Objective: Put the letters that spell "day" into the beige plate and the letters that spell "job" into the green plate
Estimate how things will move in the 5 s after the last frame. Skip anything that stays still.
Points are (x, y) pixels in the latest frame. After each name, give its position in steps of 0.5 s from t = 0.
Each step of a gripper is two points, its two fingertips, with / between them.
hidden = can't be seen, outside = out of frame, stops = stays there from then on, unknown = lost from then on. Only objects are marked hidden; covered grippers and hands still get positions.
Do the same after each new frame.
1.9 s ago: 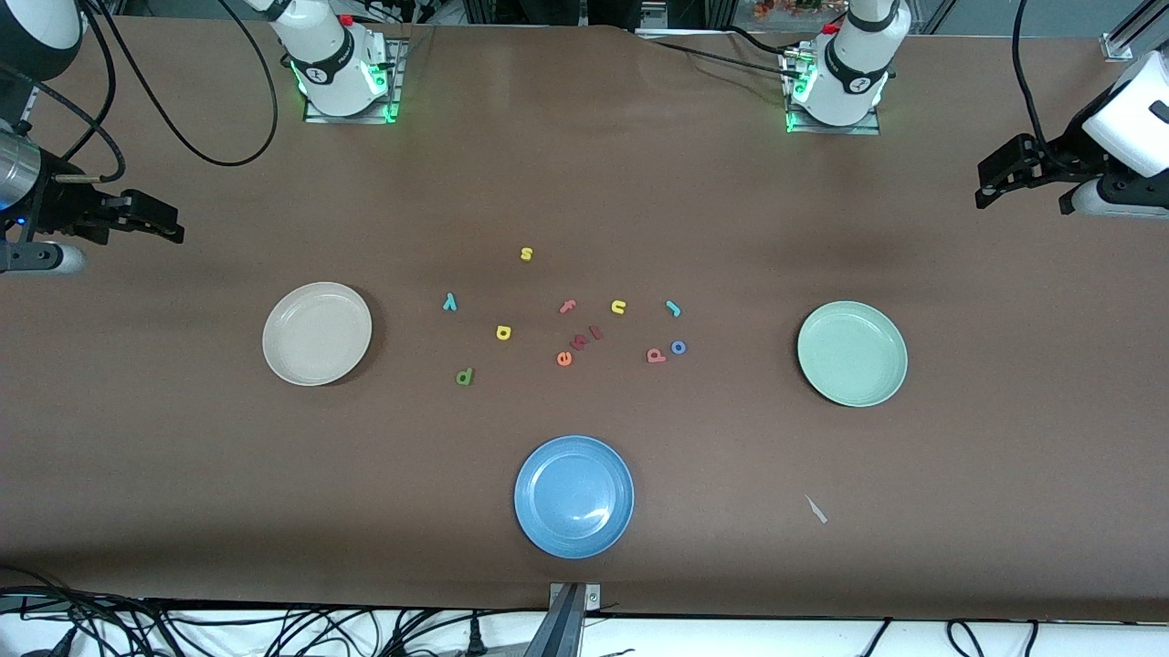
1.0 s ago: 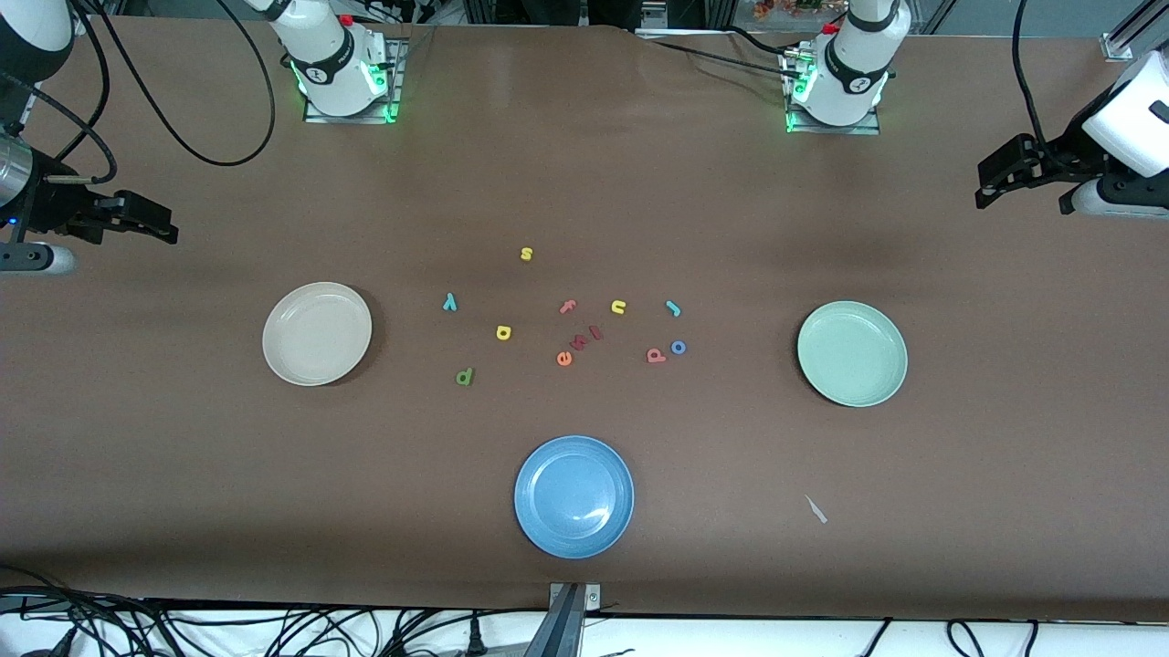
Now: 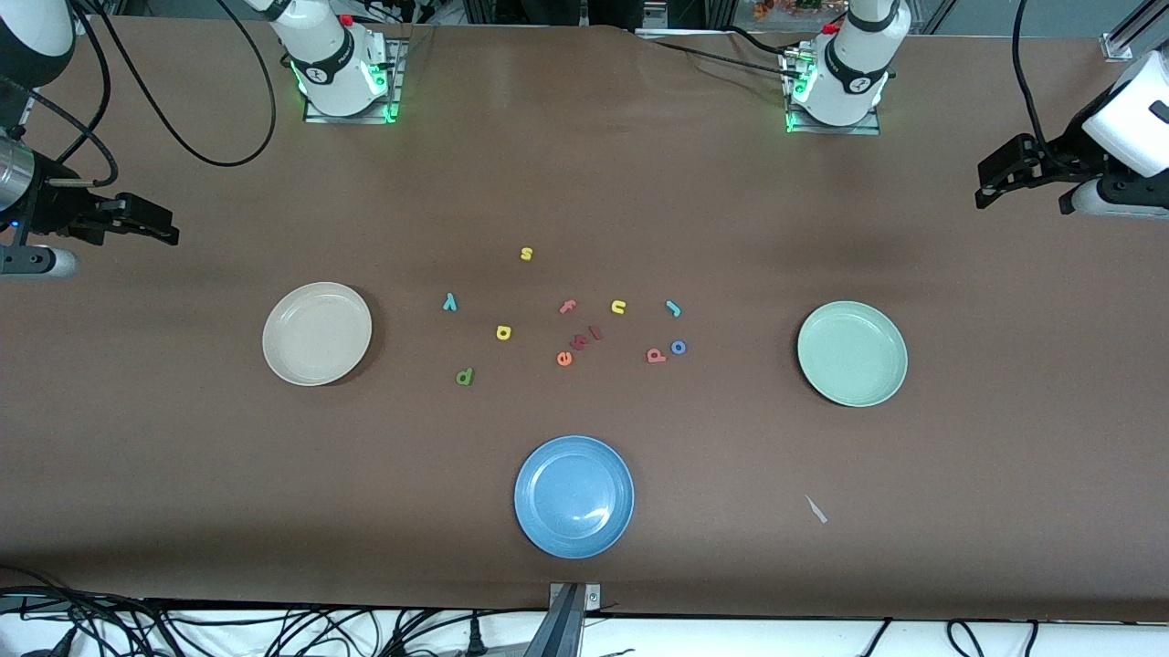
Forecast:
robot's left gripper: (979, 202)/(1055, 207) (979, 202)/(1055, 207) (979, 202)/(1055, 207) (979, 202)/(1055, 207) (986, 203)/(1062, 207) (987, 203)/(1064, 207) (984, 205)/(1060, 209) (977, 211)/(1052, 215) (947, 227)/(1017, 233) (879, 244)/(943, 239) (789, 271)/(847, 257)

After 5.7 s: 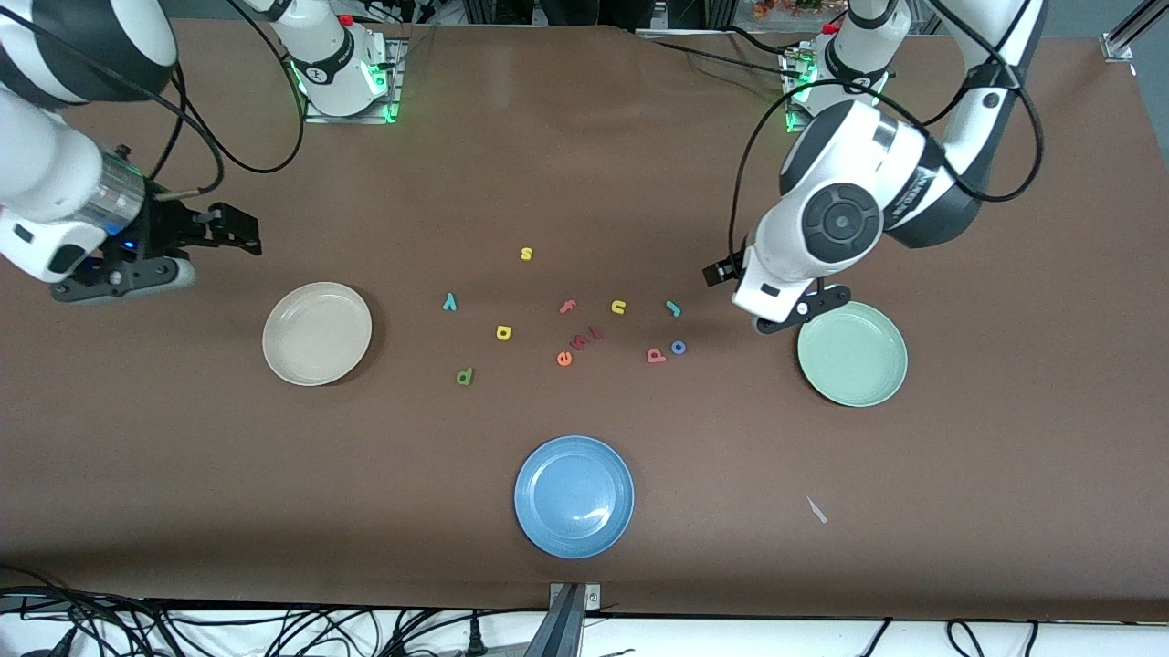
robot's left gripper: (720, 272)/(773, 251) (694, 289)/(743, 265) (666, 310)/(710, 284) (661, 317)/(700, 292) (666, 311)/(687, 297) (658, 305)/(677, 292) (656, 310)/(675, 297) (661, 311)/(677, 299) (664, 308)/(675, 301) (668, 307)/(672, 304) (679, 306)/(682, 303)
robot's right gripper: (188, 261)/(254, 249) (240, 293)/(299, 280) (268, 299)/(326, 289) (317, 300)/(372, 295) (352, 300)/(404, 296) (374, 301)/(423, 296) (399, 298)/(447, 293) (426, 300)/(471, 296) stops

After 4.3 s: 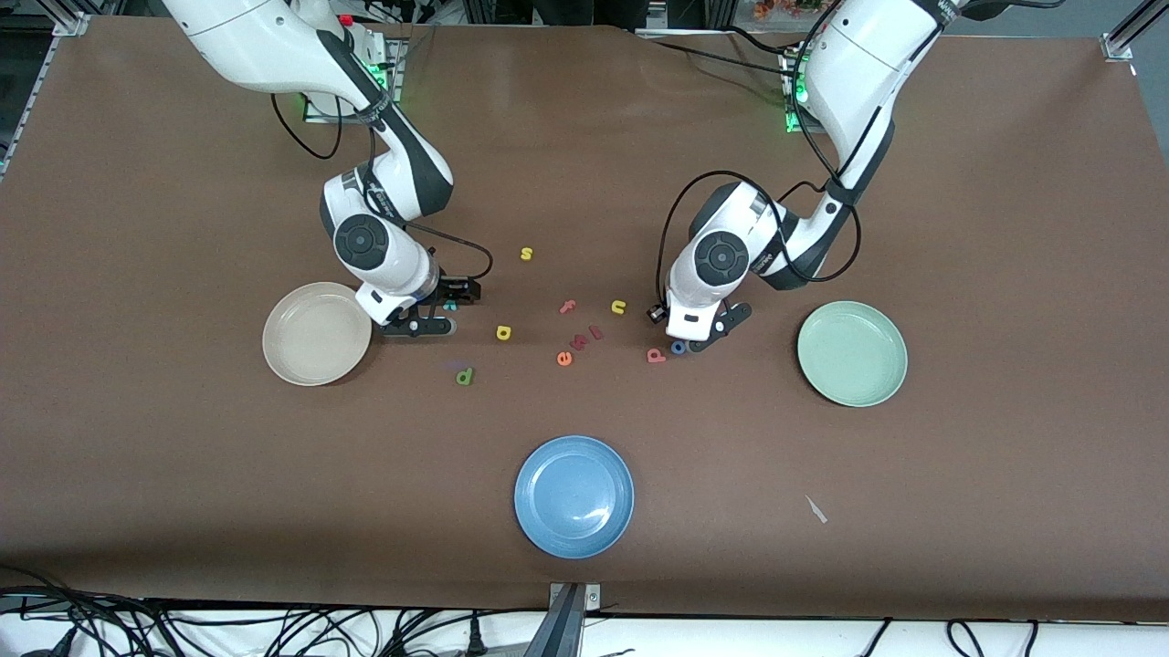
robot's left gripper: (668, 306)/(671, 304) (671, 308)/(674, 306) (716, 309)/(719, 306) (770, 314)/(774, 312) (835, 331)/(840, 330) (861, 343)/(866, 342) (871, 348)/(875, 347) (860, 349)/(877, 346) (841, 346)/(888, 341) (781, 323)/(832, 323) (739, 314)/(792, 320)

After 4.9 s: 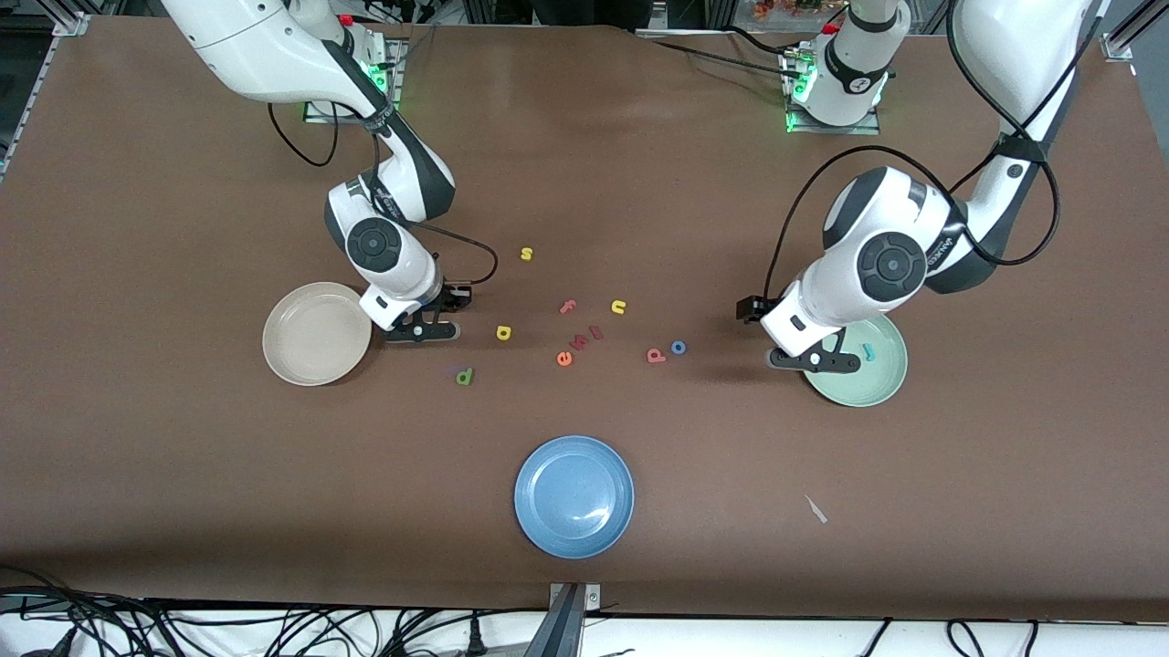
robot's left gripper: (748, 317)/(800, 321) (704, 299)/(754, 310) (677, 313)/(720, 332) (671, 329)/(699, 347) (670, 335)/(697, 355) (670, 336)/(695, 356) (671, 338)/(695, 358) (670, 337)/(693, 357) (670, 338)/(686, 353) (674, 344)/(684, 352) (712, 349)/(723, 357)
robot's right gripper: (439, 310)/(452, 309) (437, 313)/(450, 312) (403, 326)/(416, 325) (354, 340)/(367, 337) (311, 346)/(325, 342) (307, 349)/(335, 338) (319, 350)/(366, 334) (359, 347)/(408, 338) (395, 354)/(443, 354) (418, 360)/(464, 366) (427, 363)/(472, 369)

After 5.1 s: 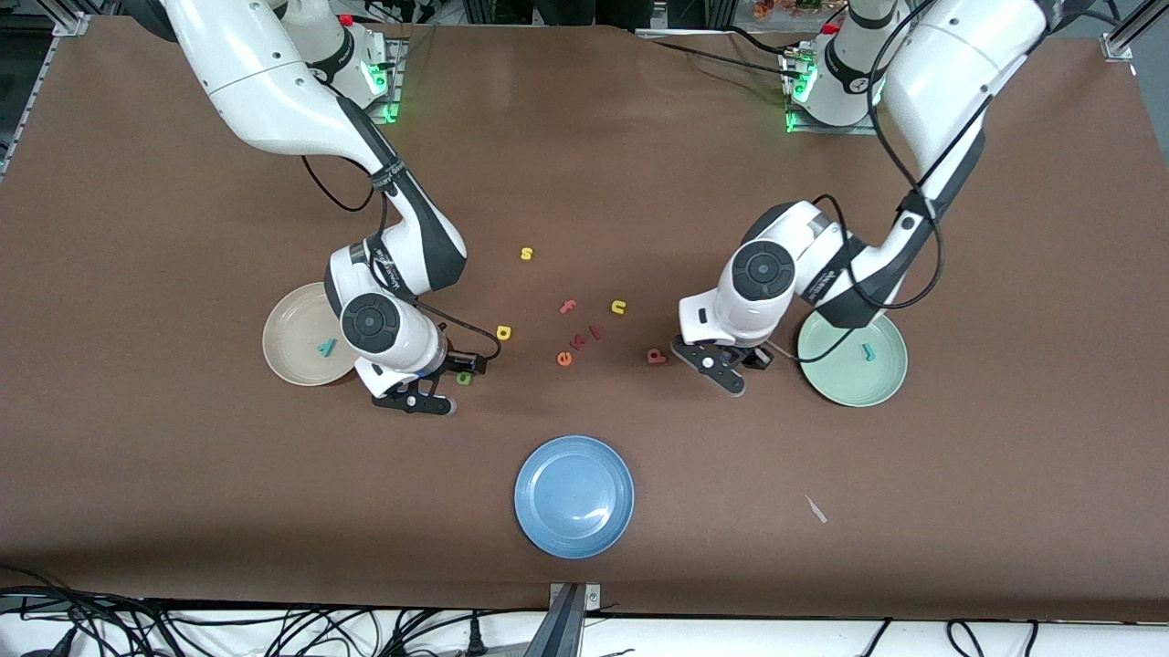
robot's left gripper: (724, 348)/(735, 356) (799, 349)/(810, 358) (821, 333)/(831, 341) (831, 328)/(841, 336) (833, 327)/(843, 335) (830, 325)/(846, 337) (825, 318)/(864, 346) (827, 324)/(868, 356) (815, 334)/(855, 372) (769, 340)/(806, 379) (699, 344)/(733, 381)
robot's right gripper: (427, 363)/(472, 370) (429, 366)/(473, 372) (436, 367)/(479, 373) (439, 367)/(481, 373) (441, 367)/(479, 372) (445, 368)/(475, 372) (448, 369)/(472, 373) stops

